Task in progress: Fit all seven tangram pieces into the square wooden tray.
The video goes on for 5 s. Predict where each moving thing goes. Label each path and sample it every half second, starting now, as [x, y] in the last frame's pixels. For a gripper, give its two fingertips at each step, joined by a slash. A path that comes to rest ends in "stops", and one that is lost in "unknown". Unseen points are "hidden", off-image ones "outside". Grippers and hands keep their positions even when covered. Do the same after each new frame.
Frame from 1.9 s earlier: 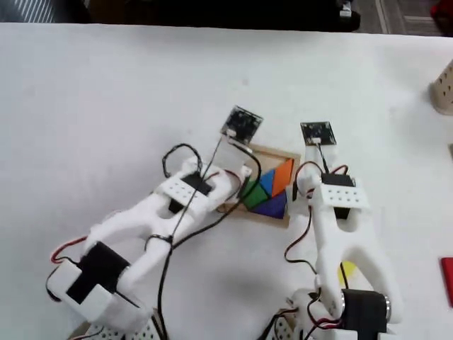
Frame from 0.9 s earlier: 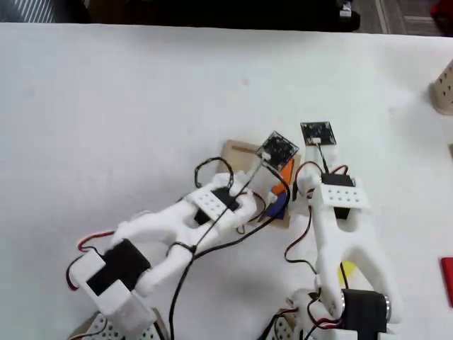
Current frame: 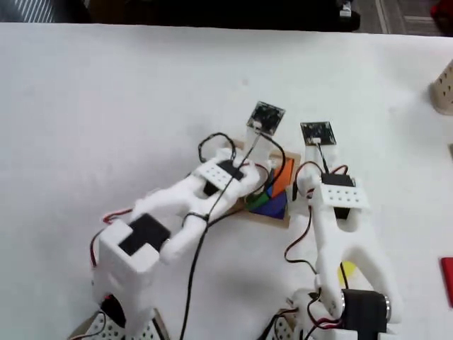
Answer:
square wooden tray: [256, 184] [256, 184] [256, 184] [256, 184] [256, 184] [260, 186] [279, 193] [289, 196] stops
left gripper: [260, 193]/[254, 189] [265, 194]/[259, 191] [238, 181]/[232, 178] [214, 160]/[208, 158] [215, 161]/[209, 159] [225, 171]/[218, 169] [245, 193]/[239, 190] [245, 186]/[238, 183] [220, 167]/[214, 164] [202, 155]/[196, 152] [201, 153]/[195, 151]
right gripper: [292, 211]/[320, 210] [292, 211]/[320, 210] [292, 211]/[320, 210] [292, 211]/[320, 210] [292, 211]/[320, 210] [292, 211]/[320, 210] [292, 211]/[320, 210] [292, 211]/[320, 210] [304, 218]/[332, 217] [316, 228]/[344, 228] [323, 238]/[351, 240]

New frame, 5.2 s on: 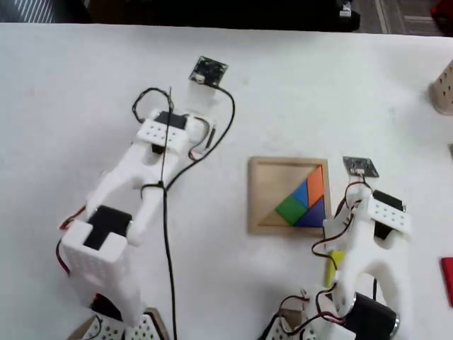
yellow triangle piece: [338, 265] [348, 263] [357, 261] [357, 261] [357, 261] [361, 266] [365, 271] [369, 275] hidden hidden [377, 285]
right gripper: [327, 242]/[354, 245] [336, 256]/[362, 262] [343, 271]/[373, 274] [343, 268]/[371, 273] [342, 266]/[369, 272] [345, 263]/[370, 270] [347, 262]/[372, 269] [349, 263]/[375, 271] [356, 268]/[379, 277] [365, 274]/[385, 286] [367, 276]/[386, 288]

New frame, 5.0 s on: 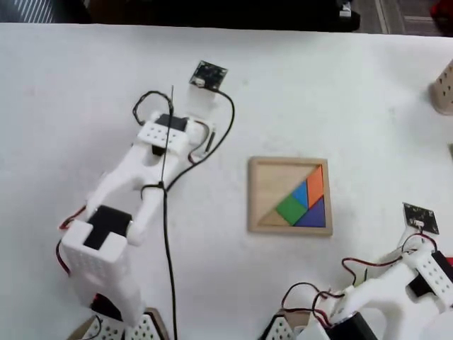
yellow triangle piece: [377, 285] [367, 283] [373, 261] [386, 239] [392, 230] [393, 228] [392, 227] [395, 218] [402, 221] [395, 240] [376, 255]
right gripper: [367, 276]/[386, 288] [360, 271]/[384, 278] [364, 250]/[389, 256] [381, 228]/[404, 238] [388, 224]/[410, 237] [387, 222]/[410, 236] [383, 218]/[405, 233] [385, 208]/[406, 225] [396, 202]/[415, 220] [412, 213]/[429, 232] [394, 226]/[415, 240]

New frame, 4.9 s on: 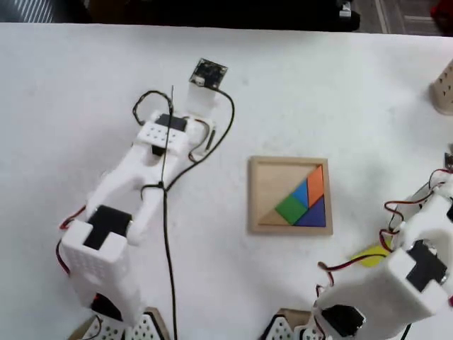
yellow triangle piece: [376, 254] [376, 259] [380, 255] [376, 244] [366, 229] stops
right gripper: [399, 221]/[418, 238] [375, 244]/[400, 249] [377, 249]/[400, 243] [370, 245]/[394, 233] [368, 235]/[387, 219] [382, 235]/[394, 212] [381, 238]/[398, 221] [366, 255]/[390, 253] [353, 268]/[381, 273] [352, 261]/[379, 258] [367, 247]/[385, 229]

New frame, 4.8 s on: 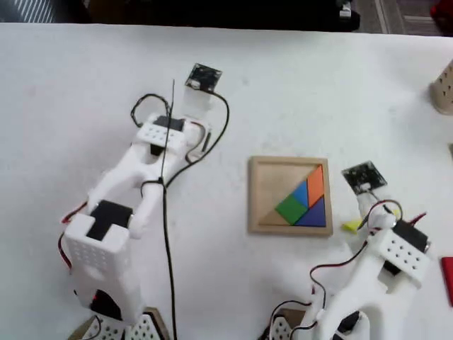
yellow triangle piece: [365, 226] [368, 229] [370, 229] [372, 229] [372, 228] [372, 228] [372, 227] [373, 227] [375, 225] stops
right gripper: [354, 251]/[379, 239] [388, 241]/[394, 214] [392, 239]/[396, 213] [397, 237]/[399, 211] [393, 235]/[396, 211] [387, 234]/[392, 210] [381, 233]/[388, 209] [384, 229]/[392, 206] [389, 231]/[397, 209] [387, 233]/[396, 211] [381, 231]/[392, 209]

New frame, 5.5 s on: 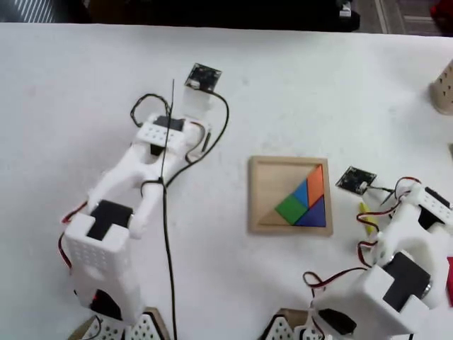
yellow triangle piece: [374, 220] [394, 230] [406, 238] [406, 240] [408, 241] [411, 242] [393, 229] [376, 216] [362, 205] [362, 205] hidden
right gripper: [376, 229]/[387, 207] [382, 223]/[394, 203] [393, 228]/[407, 208] [405, 244]/[420, 223] [407, 253]/[418, 231] [408, 258]/[416, 236] [394, 248]/[406, 227] [379, 239]/[395, 217] [367, 231]/[385, 209] [359, 229]/[377, 208] [352, 232]/[370, 210]

